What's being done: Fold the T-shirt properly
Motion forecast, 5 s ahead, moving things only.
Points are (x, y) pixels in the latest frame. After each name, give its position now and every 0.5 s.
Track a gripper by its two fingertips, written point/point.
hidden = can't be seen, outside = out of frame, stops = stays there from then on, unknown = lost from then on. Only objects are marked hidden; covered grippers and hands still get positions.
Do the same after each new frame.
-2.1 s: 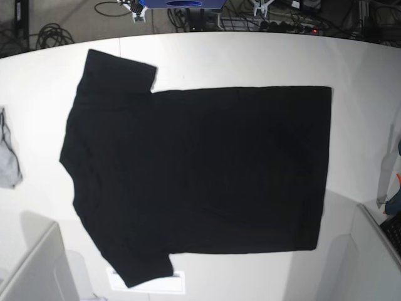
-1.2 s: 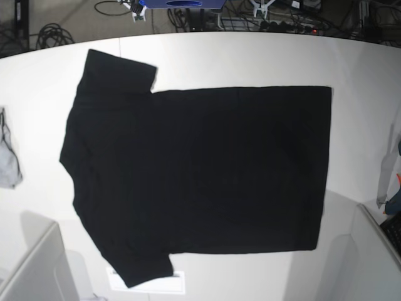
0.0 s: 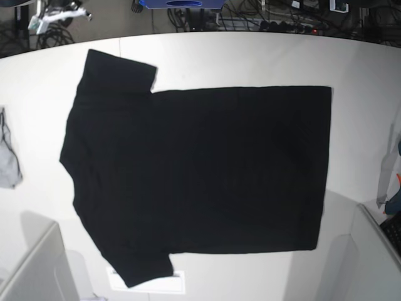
black T-shirt: (191, 168) (191, 168) (191, 168) (191, 168) (191, 168) (194, 163) (205, 142) (205, 149) (204, 170) stops
robot's left gripper: (322, 18)/(322, 18) (321, 47)/(321, 47) (346, 68)/(337, 70) (338, 83)/(331, 87) (326, 93)/(320, 97) (325, 95)/(325, 95) (347, 67)/(346, 68) (358, 88)/(357, 88) (351, 123)/(350, 124) (345, 135)/(344, 136) (356, 136)/(352, 141)
robot's right gripper: (61, 33)/(61, 32) (79, 94)/(67, 86) (90, 89)/(78, 82) (92, 85)/(91, 85) (92, 85)/(92, 85) (92, 84)/(92, 84) (92, 65)/(92, 65) (99, 110)/(98, 109) (101, 156)/(100, 156) (102, 167)/(101, 167) (93, 177)/(82, 165)

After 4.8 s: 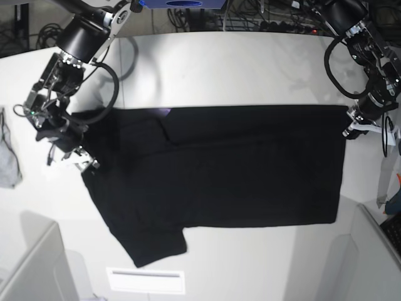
black T-shirt: (203, 171) (203, 171) (203, 171) (203, 171) (203, 167) (202, 150) (205, 133) (205, 130) (205, 125) (209, 119) (210, 118)
robot's left gripper: (349, 136)/(348, 137) (376, 126)/(365, 137) (363, 94)/(344, 113) (356, 108)/(337, 126) (337, 119)/(331, 125) (336, 101)/(335, 102) (338, 77)/(337, 77) (338, 73)/(337, 73) (339, 73)/(338, 73) (346, 62)/(344, 62) (364, 49)/(342, 62)
robot's right gripper: (100, 176)/(91, 166) (87, 140)/(74, 129) (98, 114)/(91, 100) (86, 128)/(81, 114) (83, 124)/(80, 117) (78, 100)/(78, 99) (87, 74)/(86, 74) (86, 71)/(85, 71) (82, 68)/(82, 67) (83, 67)/(83, 66) (80, 67)/(73, 54)

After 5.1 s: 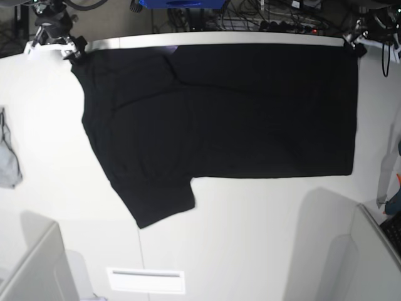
black T-shirt: (210, 118) (210, 118) (210, 118) (210, 118) (210, 118) (210, 118) (210, 118) (209, 117) (209, 116) (209, 109) (211, 96)
robot's left gripper: (369, 42)/(347, 57) (382, 75)/(369, 81) (381, 84)/(381, 84) (396, 90)/(379, 100) (391, 125)/(374, 136) (363, 166)/(345, 175) (361, 164)/(343, 174) (353, 170)/(339, 177) (340, 172)/(340, 172) (347, 152)/(346, 152) (354, 132)/(353, 132)
robot's right gripper: (75, 66)/(68, 54) (79, 158)/(68, 148) (116, 208)/(98, 199) (125, 204)/(113, 200) (125, 200)/(124, 199) (125, 200)/(124, 199) (125, 200)/(124, 199) (125, 200)/(124, 199) (121, 200)/(121, 200) (99, 195)/(99, 195) (90, 157)/(89, 157)

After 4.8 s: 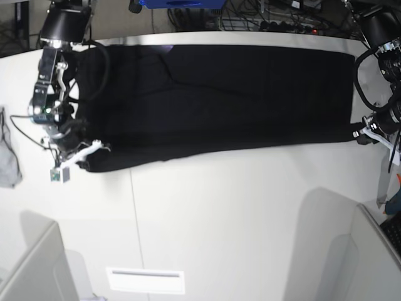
black T-shirt: (209, 100) (213, 90) (213, 86) (214, 85) (215, 83) (216, 84) (213, 105) (213, 122) (213, 122) (213, 122) (224, 122)
robot's left gripper: (358, 143)/(357, 143) (359, 125)/(358, 126) (359, 116)/(358, 116) (356, 104)/(355, 104) (371, 100)/(357, 101) (350, 102)/(349, 102) (325, 113)/(324, 113) (341, 149)/(341, 149) (373, 119)/(351, 135) (345, 129)/(335, 136) (353, 135)/(351, 136)
robot's right gripper: (88, 174)/(87, 173) (89, 133)/(89, 133) (90, 99)/(89, 99) (94, 87)/(93, 86) (86, 83)/(79, 78) (101, 110)/(101, 110) (98, 120)/(98, 120) (93, 136)/(93, 136) (111, 138)/(111, 138) (118, 134)/(118, 134) (118, 128)/(118, 128)

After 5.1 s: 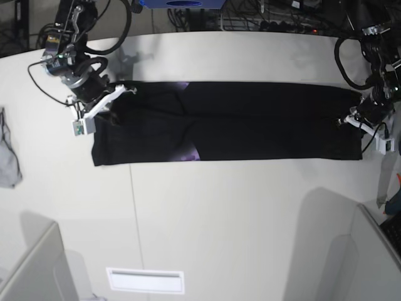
black T-shirt: (226, 122) (196, 122) (194, 122) (194, 122) (193, 122) (192, 122) (192, 122) (192, 122) (181, 127) (183, 132) (199, 133)
robot's left gripper: (351, 138)/(349, 139) (270, 129)/(268, 129) (243, 136)/(241, 136) (241, 135)/(238, 136) (224, 144)/(196, 145) (315, 139)/(315, 139) (317, 123)/(317, 123) (293, 129)/(292, 129) (282, 132)/(282, 132) (256, 137)/(256, 137) (265, 133)/(265, 133)
robot's right gripper: (118, 129)/(118, 129) (118, 132)/(118, 132) (118, 132)/(118, 132) (118, 132)/(118, 132) (118, 132)/(118, 132) (96, 140)/(75, 134) (99, 137)/(84, 128) (113, 132)/(103, 127) (100, 132)/(98, 131) (120, 158)/(118, 157) (187, 159)/(184, 158)

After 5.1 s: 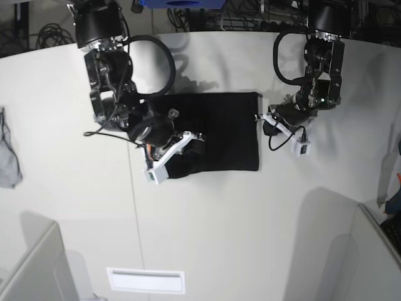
black T-shirt: (202, 133) (207, 133) (209, 133) (211, 133) (213, 133) (214, 134) (214, 134) (214, 133) (215, 124) (215, 115) (219, 108)
robot's left gripper: (267, 132)/(267, 132) (273, 124)/(272, 124) (322, 105)/(322, 105) (327, 105)/(327, 106) (354, 105)/(354, 105) (371, 99)/(371, 99) (337, 112)/(337, 112) (286, 135)/(265, 146) (259, 138)/(243, 144) (246, 133)/(242, 131) (217, 144)/(217, 139)
robot's right gripper: (196, 157)/(193, 156) (217, 156)/(215, 155) (221, 154)/(219, 153) (236, 151)/(224, 149) (258, 136)/(246, 138) (299, 115)/(286, 122) (205, 151)/(205, 151) (175, 138)/(175, 138) (131, 143)/(131, 143) (96, 141)/(96, 141) (93, 132)/(93, 132)

